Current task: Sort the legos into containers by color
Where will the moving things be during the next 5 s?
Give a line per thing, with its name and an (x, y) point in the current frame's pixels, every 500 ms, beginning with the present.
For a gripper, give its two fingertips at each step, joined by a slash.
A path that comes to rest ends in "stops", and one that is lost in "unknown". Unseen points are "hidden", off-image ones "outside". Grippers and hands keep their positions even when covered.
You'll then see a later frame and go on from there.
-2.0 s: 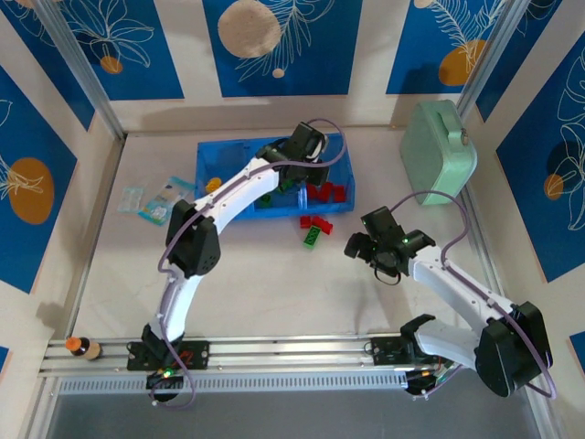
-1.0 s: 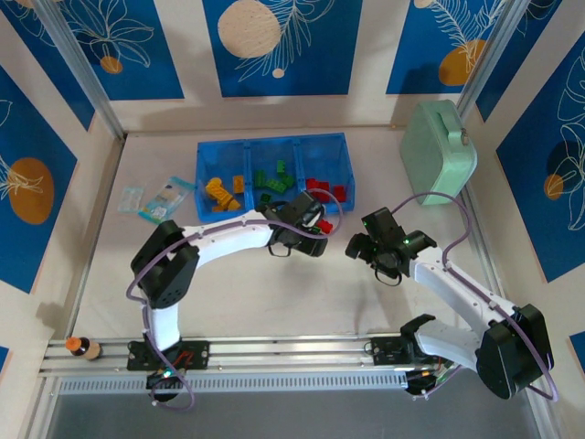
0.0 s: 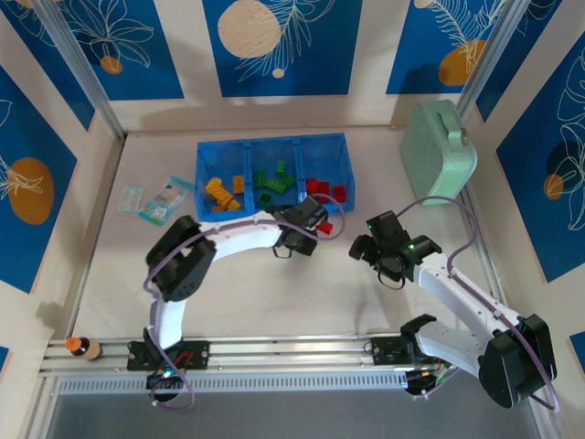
long red lego brick: (322, 224) (322, 224) (322, 224) (322, 224) (322, 224) (322, 224) (321, 225) hidden hidden (326, 187) (326, 185)
robot's left gripper: (301, 241)/(308, 244) (281, 200)/(288, 202) (239, 191)/(246, 191) (232, 193)/(239, 193) (253, 167)/(267, 166) (252, 194)/(277, 198) (229, 237)/(252, 238) (225, 254)/(246, 254) (239, 258)/(260, 260) (268, 241)/(288, 245) (291, 221)/(310, 226)
robot's right gripper: (360, 252)/(387, 265) (360, 252)/(386, 266) (357, 254)/(383, 268) (351, 254)/(378, 266) (341, 243)/(369, 253) (320, 226)/(344, 225) (317, 226)/(329, 223) (320, 220)/(325, 218) (315, 181)/(340, 177) (328, 205)/(357, 203) (347, 242)/(374, 244)

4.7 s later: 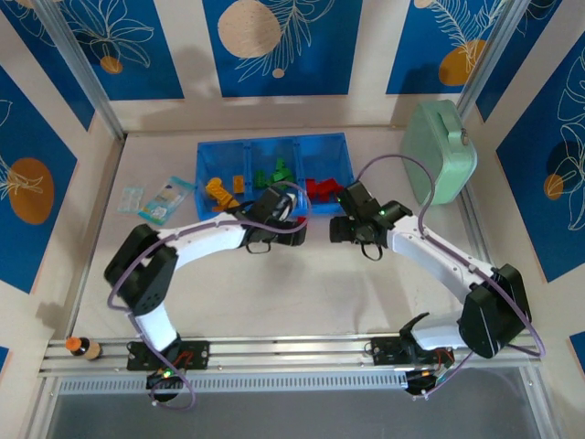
small red lego brick: (302, 223) hidden hidden hidden hidden hidden hidden hidden (328, 206) stops
robot's left gripper: (280, 231)/(300, 235) (293, 221)/(312, 226) (298, 223)/(307, 225) (309, 203)/(317, 205) (320, 169)/(343, 176) (322, 180)/(342, 186) (326, 194)/(343, 199) (322, 204)/(339, 208) (310, 198)/(334, 206) (195, 211)/(233, 217) (145, 245)/(182, 242)
robot's right gripper: (340, 232)/(368, 231) (347, 243)/(374, 246) (349, 241)/(376, 244) (359, 239)/(386, 245) (364, 242)/(391, 249) (364, 243)/(390, 250) (364, 246)/(390, 253) (365, 246)/(392, 254) (368, 236)/(395, 241) (379, 233)/(413, 237) (383, 244)/(417, 247)

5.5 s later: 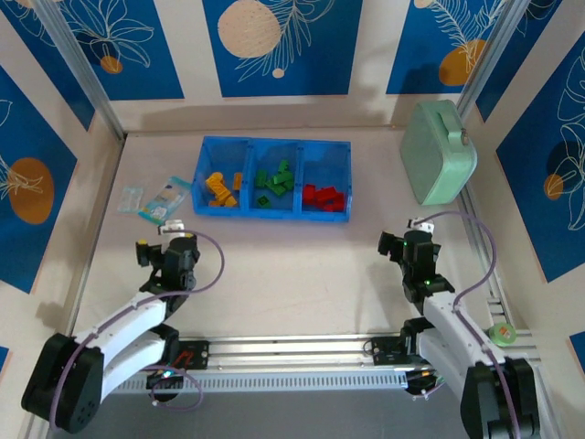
robot's left gripper: (144, 242)/(179, 236) (144, 234)/(178, 225) (145, 232)/(179, 222) (172, 216)/(205, 218) (164, 202)/(196, 201) (165, 212)/(197, 211) (168, 210)/(200, 210) stops
robot's right gripper: (391, 235)/(424, 243) (389, 214)/(421, 221) (388, 217)/(418, 223) (369, 210)/(401, 208) (379, 199)/(409, 202) (372, 202)/(402, 202) stops

